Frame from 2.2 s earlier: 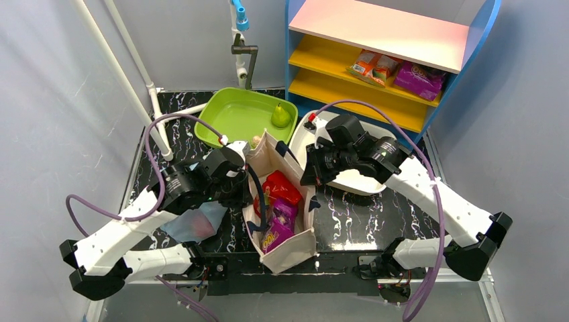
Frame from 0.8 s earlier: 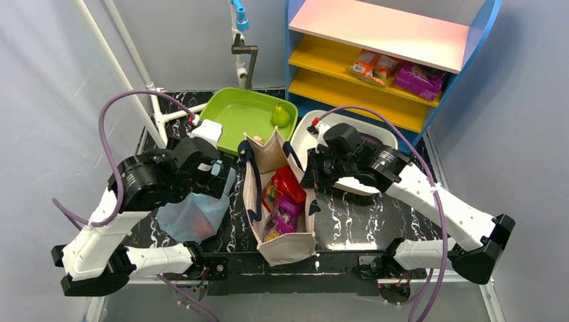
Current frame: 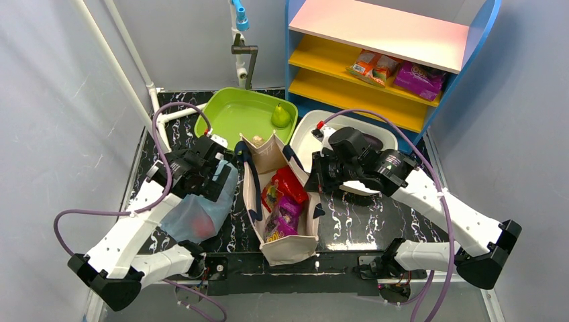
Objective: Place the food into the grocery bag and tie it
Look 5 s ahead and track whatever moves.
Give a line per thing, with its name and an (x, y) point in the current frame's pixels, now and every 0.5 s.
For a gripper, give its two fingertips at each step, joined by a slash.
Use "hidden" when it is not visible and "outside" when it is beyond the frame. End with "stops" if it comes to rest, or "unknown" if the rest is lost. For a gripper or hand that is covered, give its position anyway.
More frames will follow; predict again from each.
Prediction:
light blue plastic bag of food: (200, 205) (202, 203) (203, 201) (201, 191) (199, 177) (229, 167) (255, 162) (262, 164) (264, 168) (265, 178) (272, 176)
robot's left gripper: (180, 177)/(209, 189) (194, 189)/(211, 192) (207, 190)/(207, 190) (199, 179)/(199, 179) (188, 161)/(188, 161) (215, 146)/(215, 146) (246, 126)/(246, 126) (249, 141)/(249, 141) (245, 180)/(245, 180) (246, 198)/(246, 198) (264, 164)/(265, 164)
robot's right gripper: (305, 188)/(305, 188) (306, 189)/(306, 189) (307, 190)/(307, 190) (307, 188)/(307, 188) (307, 185)/(307, 185) (307, 184)/(307, 184) (307, 182)/(307, 182) (308, 181)/(308, 181) (310, 178)/(310, 178) (312, 170)/(312, 170) (308, 171)/(308, 171)

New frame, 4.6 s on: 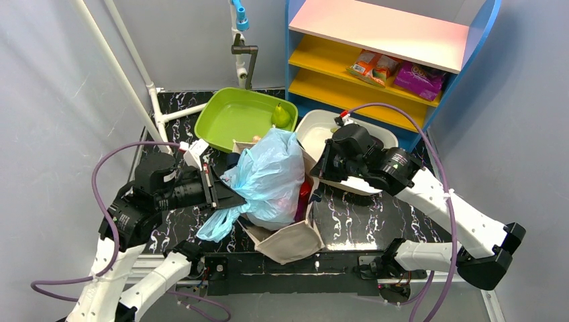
light blue plastic bag of food: (266, 181) (274, 175) (279, 186) (282, 196) (279, 198) (281, 196) (281, 196) (279, 194) (275, 191) stops
robot's left gripper: (246, 199)/(246, 199) (261, 167)/(261, 167) (288, 160)/(288, 160) (288, 187)/(288, 187) (285, 202)/(288, 203) (249, 193)/(277, 197) (208, 206)/(233, 207) (222, 215)/(230, 214) (241, 193)/(241, 193) (261, 189)/(261, 189) (262, 182)/(262, 182)
robot's right gripper: (312, 171)/(312, 171) (308, 171)/(308, 171) (308, 171)/(308, 171) (310, 170)/(310, 170) (316, 173)/(316, 173) (317, 173)/(317, 173) (317, 173)/(317, 173) (316, 174)/(316, 174) (304, 179)/(304, 179) (279, 179)/(279, 179) (280, 179)/(280, 179)

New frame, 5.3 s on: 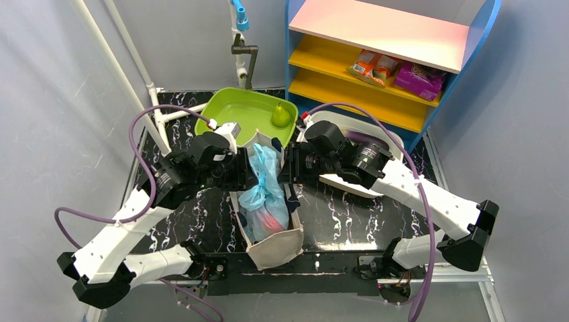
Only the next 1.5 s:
robot's left gripper: (249, 179)/(257, 179) (220, 178)/(247, 178) (169, 172)/(198, 173) (137, 184)/(167, 185)
robot's right gripper: (276, 180)/(285, 181) (286, 175)/(306, 175) (322, 160)/(340, 165) (382, 175)/(393, 187)

